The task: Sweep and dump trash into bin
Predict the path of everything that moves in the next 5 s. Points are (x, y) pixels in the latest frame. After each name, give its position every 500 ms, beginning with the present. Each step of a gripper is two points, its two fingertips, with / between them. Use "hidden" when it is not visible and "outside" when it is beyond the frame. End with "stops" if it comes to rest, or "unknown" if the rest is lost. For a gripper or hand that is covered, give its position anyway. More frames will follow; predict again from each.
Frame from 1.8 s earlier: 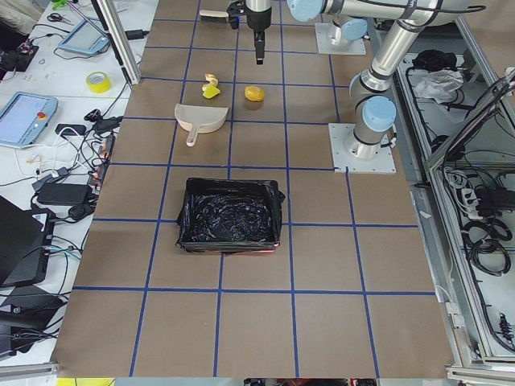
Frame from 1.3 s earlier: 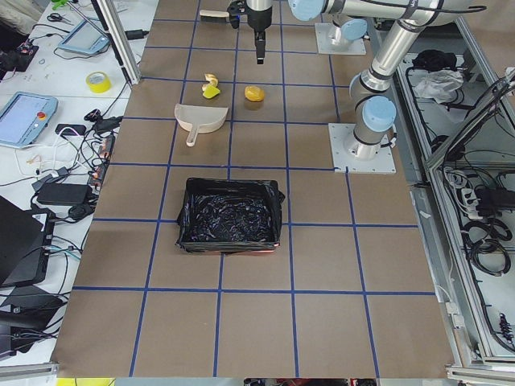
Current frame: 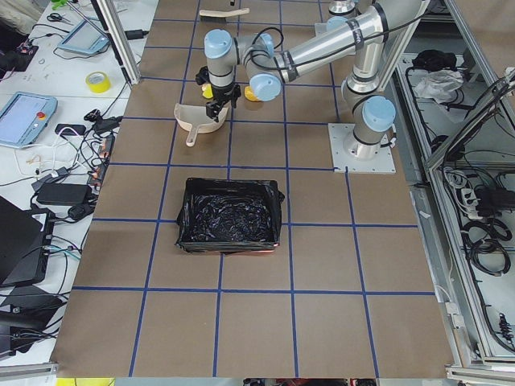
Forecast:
hand brush with dark bristles: (220, 15) (220, 15) (220, 15) (220, 15) (220, 15) (219, 14) (217, 14) (214, 16) (216, 29) (219, 45) (223, 61)
robot's left gripper: (217, 121)/(233, 108) (192, 126)/(214, 124) (183, 132)/(204, 134) (183, 136)/(203, 137) (188, 138)/(200, 138) (189, 138)/(197, 138) (190, 135)/(198, 136) (193, 130)/(200, 131) (192, 131)/(200, 133) stops
robot's right gripper: (232, 8)/outside (232, 16)/(234, 6) (236, 19)/(238, 11) (237, 19)/(238, 13) (238, 19)/(239, 14) (237, 17)/(238, 14) (235, 13)/(235, 10) (232, 15)/(232, 13) (233, 35)/(233, 33) (238, 56)/(238, 53) (240, 69)/(241, 66)

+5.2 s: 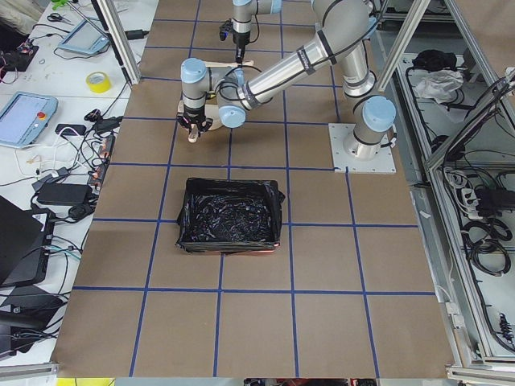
beige dustpan: (200, 117) (200, 117) (200, 117) (200, 117) (200, 117) (206, 118) (215, 119) (234, 118) (254, 117) (256, 119) (255, 121)
hand brush with dark bristles: (224, 67) (222, 76) (221, 85) (221, 91) (218, 85) (222, 72) (231, 52) (244, 58) (258, 68) (256, 80) (253, 92)
orange-yellow potato-shaped lump: hidden hidden hidden hidden hidden hidden hidden hidden (254, 93) (252, 99) (250, 104)
yellow sponge piece: (211, 92) (213, 97) (214, 103) (215, 110) (215, 111) (221, 111) (232, 112) (250, 110) (269, 108) (271, 110) (271, 113)
curved pale bread piece: hidden hidden (210, 99) (210, 106) (209, 107) (215, 109) (225, 110) (243, 109) (263, 107) (265, 109) (265, 111)
robot's left gripper: (192, 134)/(199, 136) (191, 134)/(199, 136) (191, 134)/(198, 136) (191, 134)/(198, 136) (190, 134)/(198, 135) (190, 136)/(198, 137) (203, 136)/(211, 137) (236, 131)/(244, 133) (249, 131)/(257, 132) (249, 137)/(257, 138) (250, 139)/(257, 140)
robot's right gripper: (239, 71)/(240, 68) (238, 81)/(239, 78) (237, 90)/(238, 87) (237, 98)/(239, 95) (235, 98)/(237, 96) (236, 86)/(238, 83) (249, 55)/(251, 52) (271, 52)/(272, 49) (277, 69)/(278, 66) (278, 84)/(278, 80) (273, 97)/(274, 94)

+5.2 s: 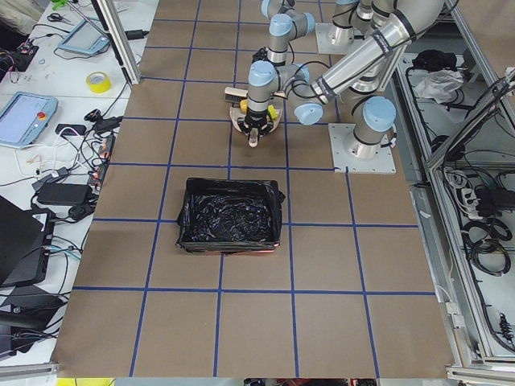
beige dustpan: (255, 122) (255, 122) (255, 122) (252, 123) (241, 130) (230, 137) (228, 172) (229, 209) (229, 220) (224, 222) (208, 199)
hand brush with dark bristles: (252, 96) (247, 92) (243, 88) (237, 78) (225, 46) (214, 15) (211, 7) (213, 10) (216, 12) stops
orange-yellow potato-shaped lump: (249, 106) (247, 109) (245, 111) (241, 115) (230, 120) (219, 125) (218, 158) (222, 193) (222, 205) (219, 208) (211, 198)
yellow sponge piece: (271, 113) (270, 113) (269, 113) (269, 113) hidden hidden hidden (244, 201) hidden hidden (216, 236)
curved pale bread piece: (266, 112) (265, 112) (264, 112) (264, 112) hidden hidden hidden hidden hidden (242, 221) (224, 232)
robot's left gripper: (250, 139)/(257, 140) (249, 139)/(257, 140) (249, 139)/(257, 139) (247, 138)/(254, 139) (229, 131)/(238, 133) (227, 152)/(237, 153) (233, 195)/(243, 194) (244, 242)/(255, 240) (244, 253)/(256, 252) (210, 225)/(223, 226) (184, 193)/(196, 197)
robot's right gripper: (271, 100)/(272, 97) (269, 106)/(271, 103) (266, 103)/(267, 99) (257, 80)/(258, 76) (243, 43)/(243, 39) (229, 13)/(230, 11) (228, 6)/(228, 3) (231, 13)/(231, 11) (233, 16)/(234, 13) stops

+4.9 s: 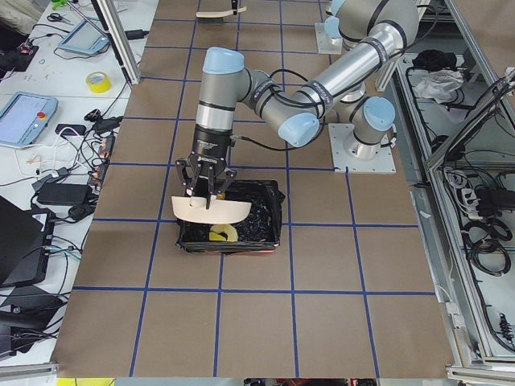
beige dustpan: (211, 208) (200, 170) (188, 131) (189, 116) (197, 120) stops
robot's left gripper: (194, 207)/(208, 210) (166, 155)/(177, 160) (170, 134)/(180, 137) (180, 132)/(188, 133) (191, 138)/(199, 140) (191, 136)/(199, 137) (189, 135)/(197, 137) (189, 135)/(197, 136) (190, 135)/(197, 136) (183, 127)/(203, 129) (201, 105)/(223, 98)
robot's right gripper: (235, 17)/(235, 15) (234, 17)/(235, 14) (235, 17)/(235, 12) (235, 13)/(236, 6) outside outside outside outside outside stops

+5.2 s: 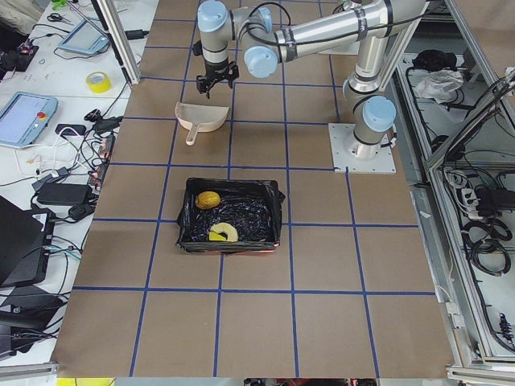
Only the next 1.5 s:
robot's left gripper: (210, 97)/(231, 87) (238, 80)/(249, 65) (241, 68)/(244, 53) (236, 63)/(239, 48)

